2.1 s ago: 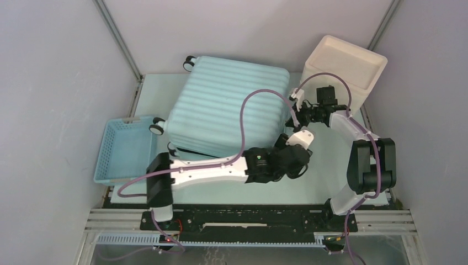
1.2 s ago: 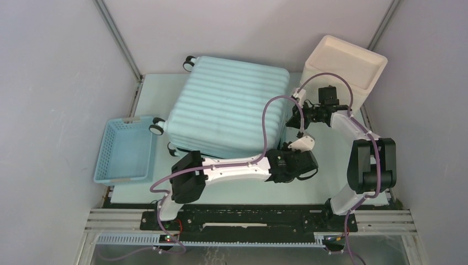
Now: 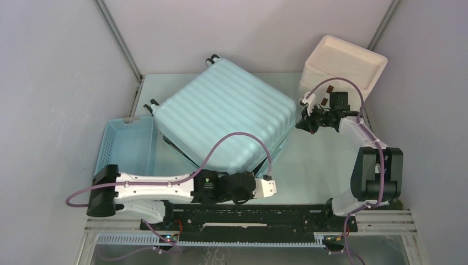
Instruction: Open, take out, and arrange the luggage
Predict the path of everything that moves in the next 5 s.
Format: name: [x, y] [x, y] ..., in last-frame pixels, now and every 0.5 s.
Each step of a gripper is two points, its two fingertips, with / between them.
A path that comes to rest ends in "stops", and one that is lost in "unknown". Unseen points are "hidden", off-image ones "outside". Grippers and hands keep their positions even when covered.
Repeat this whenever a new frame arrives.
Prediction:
robot's left gripper: [249, 187]/[249, 187] [238, 184]/[238, 184] [227, 174]/[230, 190] [241, 170]/[249, 187] [248, 162]/[261, 181] [257, 162]/[272, 177] [269, 161]/[286, 176] [273, 163]/[290, 177] [271, 160]/[286, 173] [278, 158]/[287, 165] [271, 153]/[279, 160]
robot's right gripper: [298, 125]/[298, 125] [294, 120]/[294, 120] [299, 119]/[304, 111] [300, 128]/[304, 117] [294, 149]/[298, 137] [295, 147]/[298, 136] [296, 145]/[300, 134] [298, 143]/[303, 133] stops

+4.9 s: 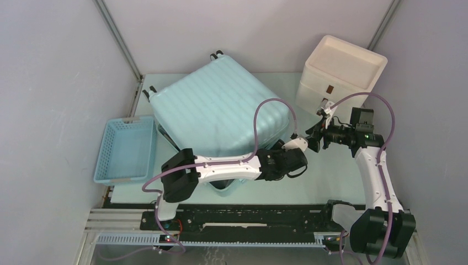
light blue hard-shell suitcase: [219, 119] [219, 119] [219, 119] [219, 119] [218, 121] [217, 124] [217, 128] [217, 131] stops
robot's left gripper: [272, 154]/[280, 161] [270, 153]/[274, 157] [270, 154]/[271, 155] [271, 155]/[271, 156] [268, 162]/[268, 162] [263, 170]/[264, 170] [256, 181]/[257, 181] [252, 185]/[252, 186] [251, 179]/[259, 197] [226, 146]/[243, 165] [181, 122]/[201, 128]

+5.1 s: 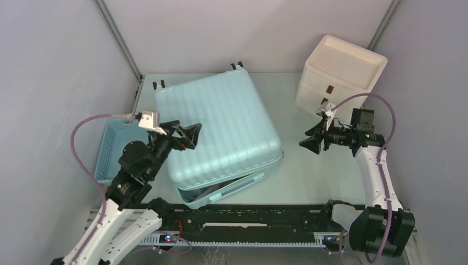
robot's left gripper: [180, 120]/[199, 123] [156, 117]/[159, 114] [151, 130]/[152, 127] [156, 137]/[157, 136] [162, 126]/[162, 126] [169, 115]/[170, 114] [138, 108]/[150, 98] [163, 116]/[176, 113] [170, 124]/[184, 127] [186, 129]/[197, 134] [196, 130]/[208, 137]
robot's right gripper: [300, 143]/[305, 133] [300, 143]/[305, 133] [300, 143]/[305, 134] [300, 143]/[305, 134] [298, 144]/[303, 134] [298, 144]/[303, 134] [298, 144]/[303, 135] [293, 137]/[299, 127] [275, 145]/[275, 143] [265, 159]/[265, 155] [277, 165]/[277, 151]

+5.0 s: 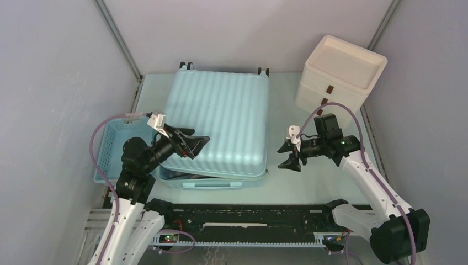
robot's right gripper: [278, 166]/[277, 152] [279, 173]/[277, 159] [280, 176]/[278, 162] [279, 177]/[277, 163] [276, 176]/[275, 164] [268, 179]/[268, 168] [266, 176]/[266, 169] [267, 177]/[267, 176] [268, 175]/[268, 175] [269, 173]/[269, 173] [271, 171]/[271, 171]

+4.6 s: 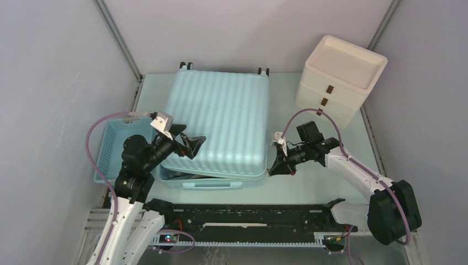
robot's left gripper: [187, 126]/[205, 136] [187, 126]/[205, 136] [187, 126]/[205, 136] [187, 126]/[205, 136] [186, 125]/[204, 135] [183, 124]/[202, 133] [180, 124]/[200, 132] [176, 125]/[196, 131] [149, 124]/[166, 121] [144, 131]/[151, 127] [152, 136]/[156, 133]
robot's right gripper: [269, 173]/[269, 173] [271, 170]/[271, 170] [273, 166]/[273, 166] [274, 159]/[274, 159] [278, 155]/[282, 146] [280, 162]/[282, 153] [280, 162]/[282, 153] [280, 163]/[282, 153] [281, 163]/[282, 153] [280, 165]/[281, 155] [278, 166]/[279, 157]

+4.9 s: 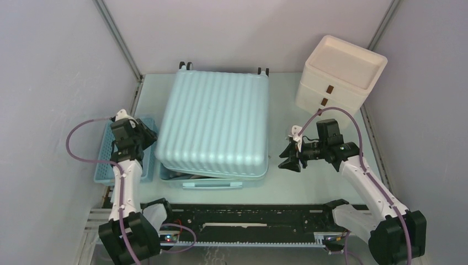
light blue hard-shell suitcase: [215, 127] [215, 127] [215, 127] [217, 128] [218, 129] [216, 129] [216, 130] [216, 130] [220, 129] [232, 125] [239, 122]
robot's left gripper: [150, 137]/[155, 133] [160, 128]/[165, 126] [155, 140]/[172, 132] [160, 139]/[175, 132] [163, 140]/[177, 133] [157, 141]/[172, 134] [151, 144]/[169, 136] [142, 147]/[162, 139] [145, 147]/[165, 140] [155, 144]/[173, 140] [170, 143]/[184, 139]
robot's right gripper: [278, 166]/[279, 157] [278, 165]/[279, 155] [277, 169]/[276, 158] [277, 170]/[276, 159] [279, 179]/[274, 165] [255, 203]/[245, 192] [221, 205]/[215, 194] [216, 196]/[212, 186] [215, 188]/[214, 186] [253, 178]/[252, 177] [296, 157]/[296, 152]

